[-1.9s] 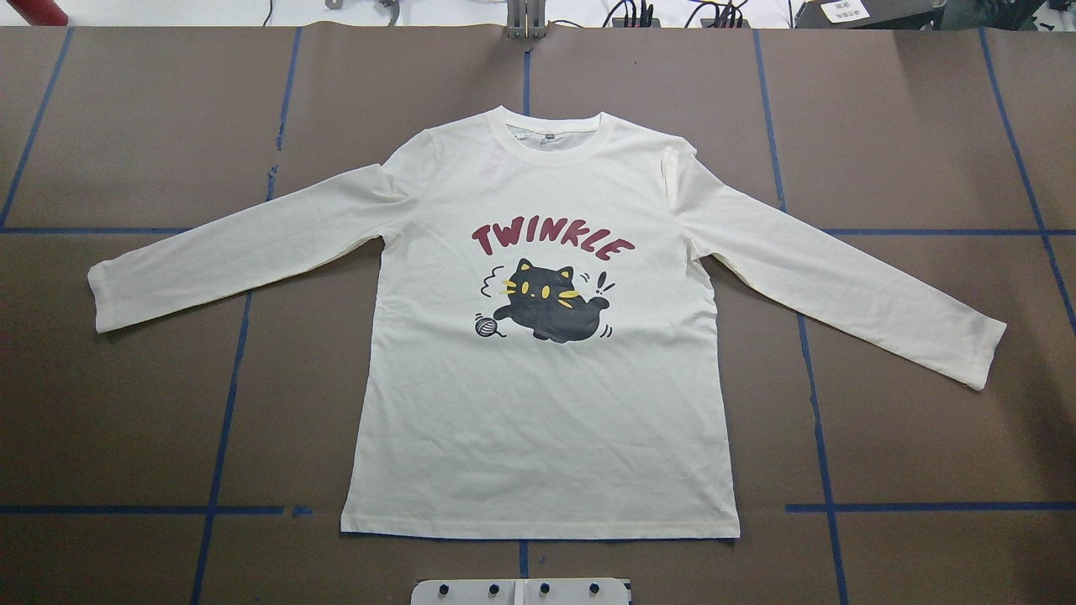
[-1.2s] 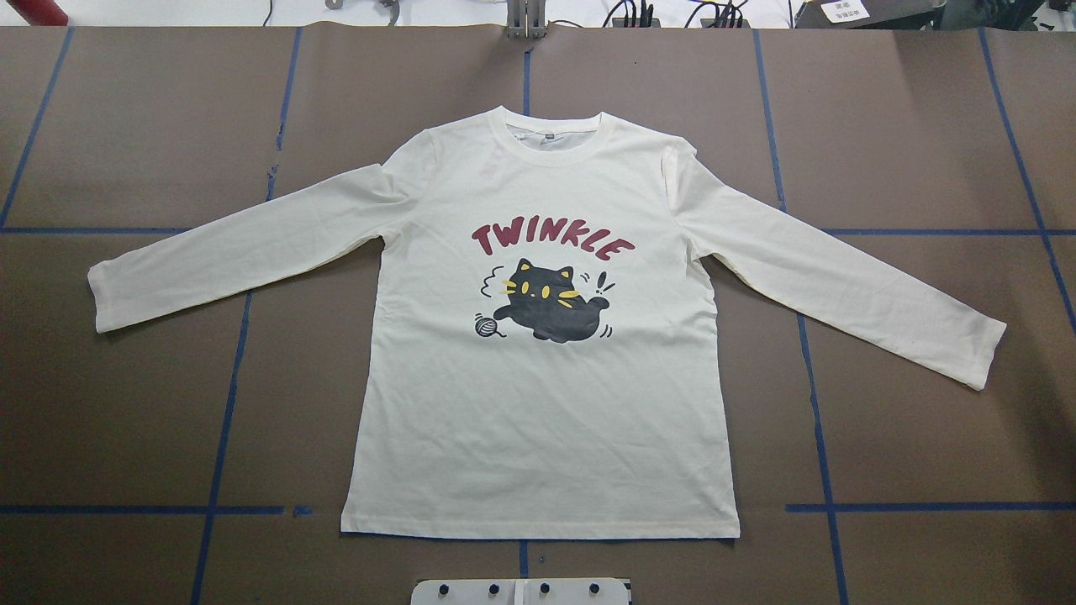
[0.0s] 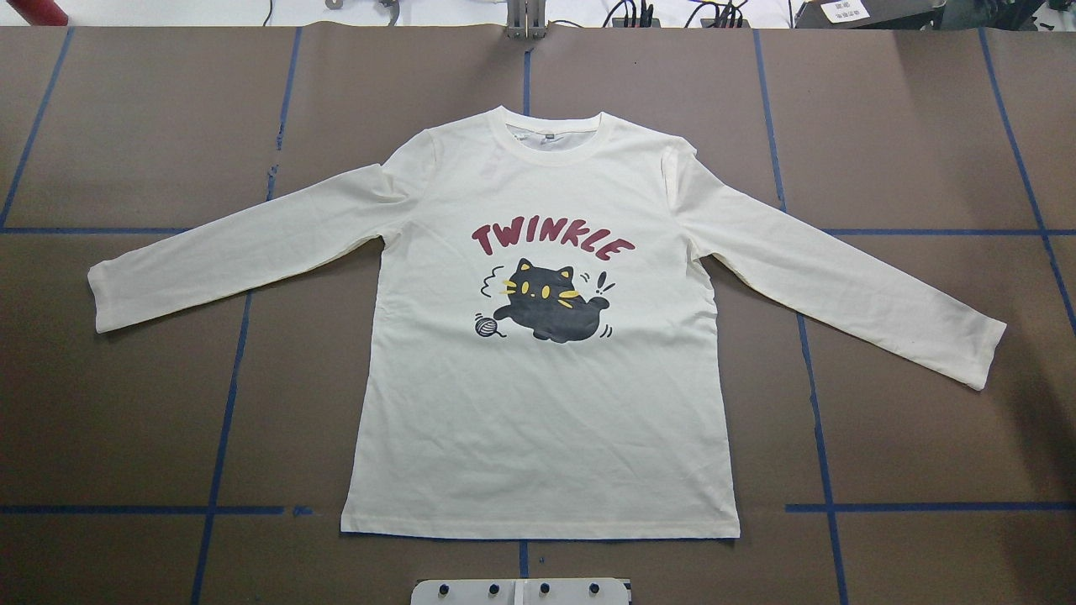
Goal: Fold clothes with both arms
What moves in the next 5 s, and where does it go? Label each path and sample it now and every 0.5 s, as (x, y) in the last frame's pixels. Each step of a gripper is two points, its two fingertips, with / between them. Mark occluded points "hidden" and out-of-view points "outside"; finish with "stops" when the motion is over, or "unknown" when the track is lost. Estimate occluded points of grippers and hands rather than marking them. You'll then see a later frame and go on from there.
robot's right gripper: (1074, 302)/outside (1034, 322)/outside (1000, 302)/(1050, 302) (984, 308)/(1032, 316) (973, 317)/(1013, 326) (980, 324)/(1013, 332) (982, 326)/(1012, 332) (983, 328)/(1010, 334) (992, 330)/(993, 330) (937, 293)/(938, 293) (731, 256)/(731, 256)

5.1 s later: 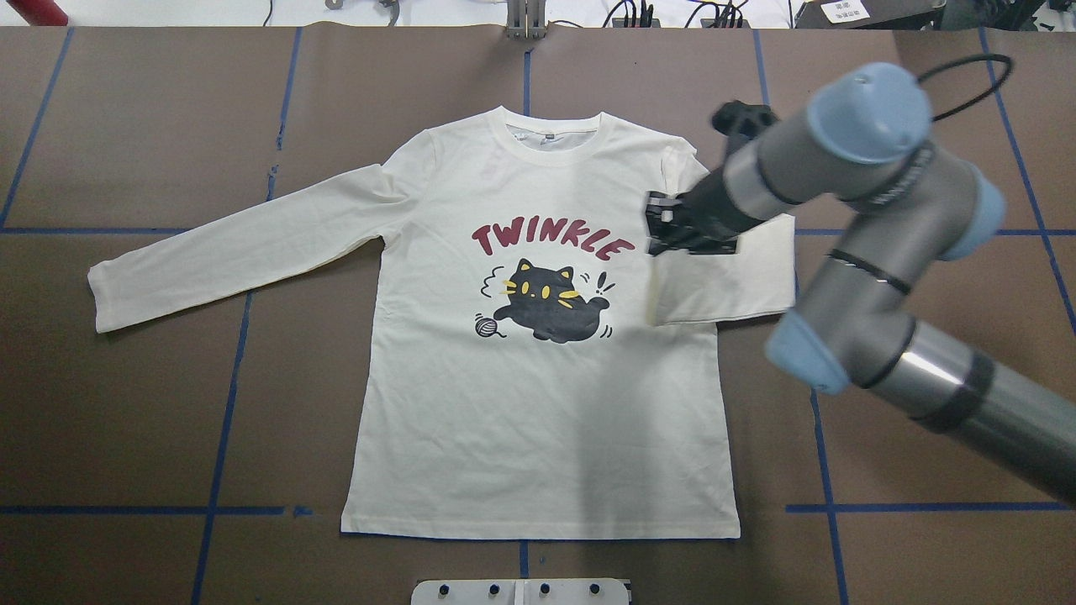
robot's left gripper: outside outside outside outside outside (21, 241)/(81, 242) (53, 243)/(106, 246) (81, 267)/(124, 272) (89, 276)/(122, 279) (121, 277)/(122, 277) (178, 247)/(179, 247)
robot's right gripper: (661, 249)/(661, 249) (440, 227)/(440, 227) (368, 269)/(368, 269) (345, 275)/(364, 281) (361, 252)/(418, 273) (539, 232)/(599, 263) (689, 226)/(750, 258) (706, 233)/(767, 264) (707, 235)/(768, 265) (710, 234)/(771, 265) (759, 228)/(821, 260)

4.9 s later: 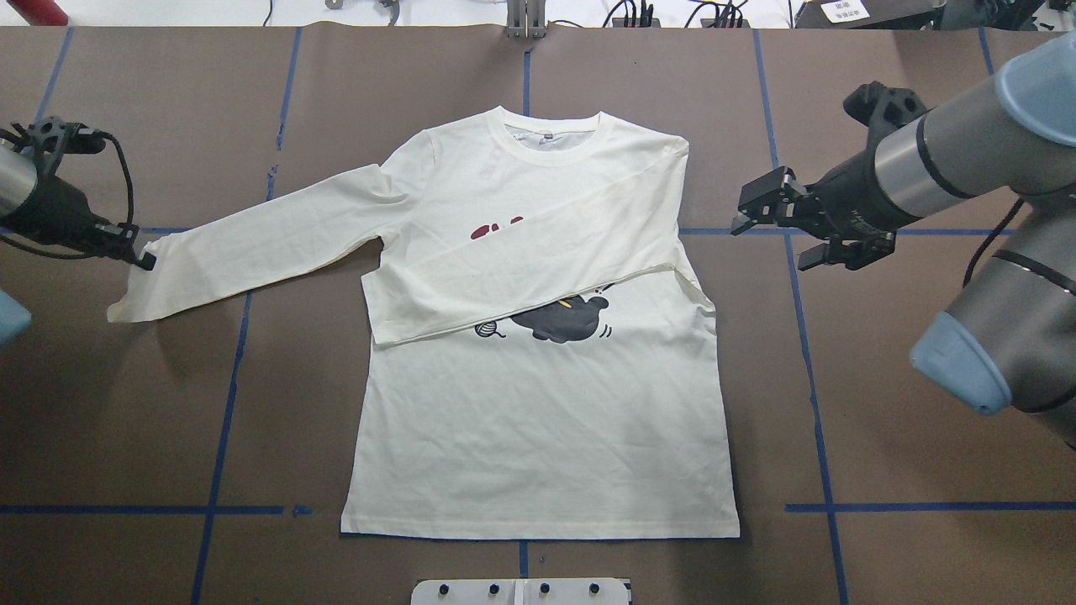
white long-sleeve shirt: (506, 324) (524, 327) (536, 330) stops
robot's left gripper: (152, 266)/(154, 266) (301, 201)/(302, 200) (551, 214)/(553, 213) (669, 253)/(671, 253) (685, 266)/(702, 260) (649, 266)/(697, 250) (474, 223)/(524, 218) (370, 208)/(420, 210) (361, 206)/(410, 207) stops
robot's right gripper: (733, 231)/(795, 263) (840, 231)/(902, 254) (904, 236)/(967, 252) (914, 241)/(977, 257) (914, 242)/(978, 258) (880, 264)/(943, 279) (771, 329)/(832, 356) (700, 429)/(753, 461) (696, 475)/(743, 505) (705, 501)/(752, 528) (711, 511)/(754, 535)

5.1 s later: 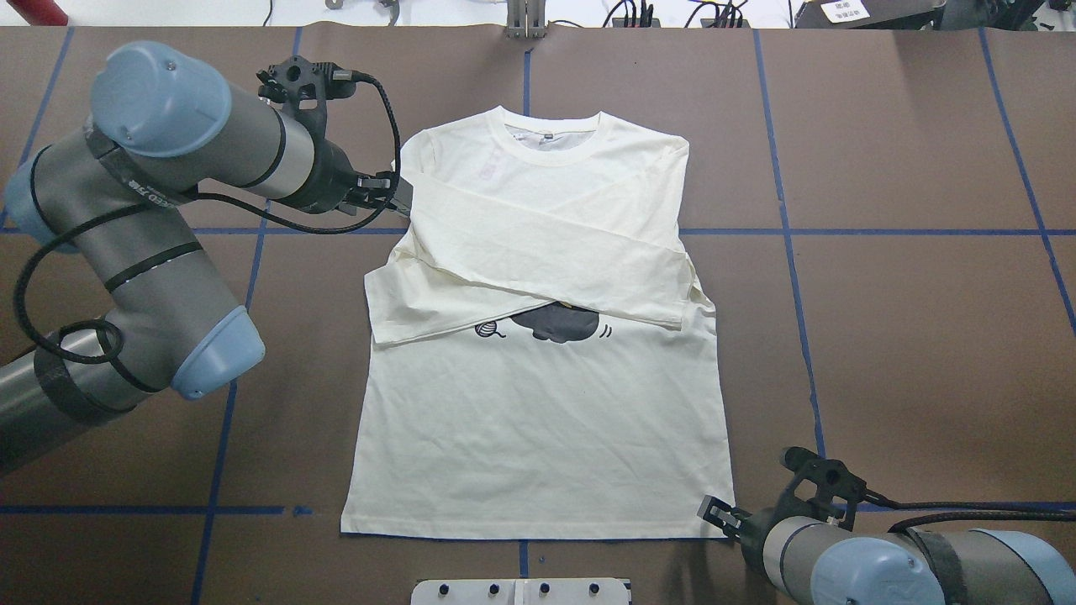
robot's left gripper: (358, 208)/(407, 209) (356, 209)/(405, 211) (354, 220)/(403, 216) (348, 356)/(393, 342) (340, 474)/(385, 457) (335, 503)/(380, 485) (337, 517)/(381, 500) (337, 521)/(377, 505) (336, 528)/(374, 513) (354, 523)/(357, 522) (355, 544)/(356, 543)
robot's right gripper: (713, 514)/(753, 536) (720, 524)/(743, 536) (726, 527)/(727, 528) (725, 507)/(726, 508) (725, 500)/(726, 501) (726, 500)/(727, 501) (726, 501)/(727, 501) (726, 501)/(727, 501) (726, 501)/(727, 502) (726, 501)/(727, 502) (733, 509)/(734, 510)

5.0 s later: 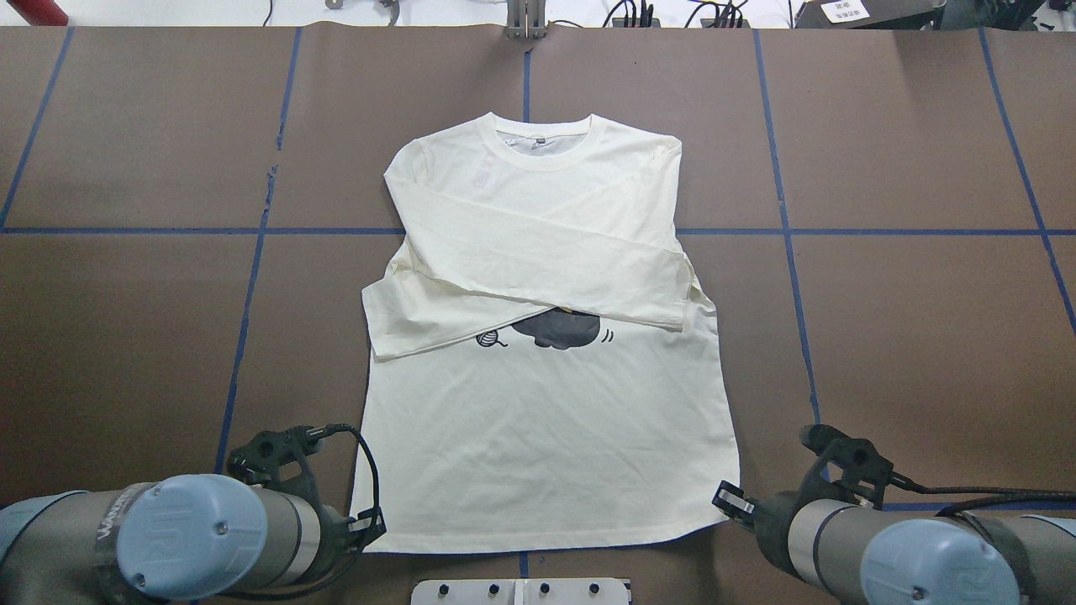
white long-sleeve shirt: (540, 341) (535, 358) (532, 340) (530, 299) (527, 270) (525, 248) (523, 237) stops
robot's left gripper: (355, 543)/(356, 542) (353, 579)/(355, 578) (356, 487)/(358, 487) (369, 350)/(370, 349) (358, 224)/(359, 224) (361, 181)/(362, 181) (358, 176)/(359, 175) (347, 178)/(365, 172) (346, 174)/(373, 166) stops
robot's right gripper: (732, 509)/(733, 510) (759, 516)/(760, 516) (746, 461)/(747, 462) (705, 354)/(707, 355) (692, 230)/(693, 230) (679, 184)/(680, 184) (676, 166)/(677, 166) (666, 153)/(676, 158) (645, 165)/(688, 187) (669, 257)/(719, 290) (679, 286)/(715, 316)

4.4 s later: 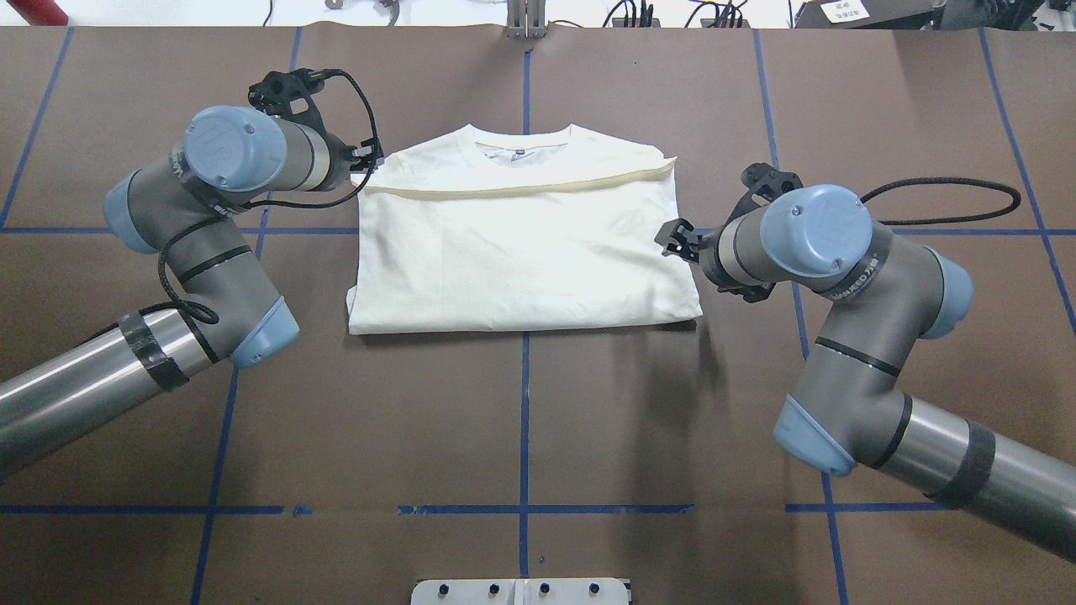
white long-sleeve shirt: (523, 235) (523, 235) (523, 235) (526, 238) (538, 247) (550, 258) (634, 407) stops
robot's left gripper: (349, 173)/(375, 165) (351, 169)/(378, 161) (353, 167)/(379, 159) (354, 165)/(380, 156) (357, 157)/(384, 148) (362, 168)/(393, 157) (390, 228)/(422, 214) (426, 312)/(456, 295) (427, 375)/(458, 355) (426, 405)/(457, 387) (430, 387)/(457, 371)
robot's right gripper: (668, 251)/(718, 283) (678, 284)/(715, 314) (682, 296)/(712, 323) (686, 313)/(701, 326) (705, 330)/(706, 331) (738, 435)/(739, 436) outside (738, 489)/(795, 537) (752, 381)/(806, 438) (755, 368)/(809, 422) (758, 368)/(812, 422)

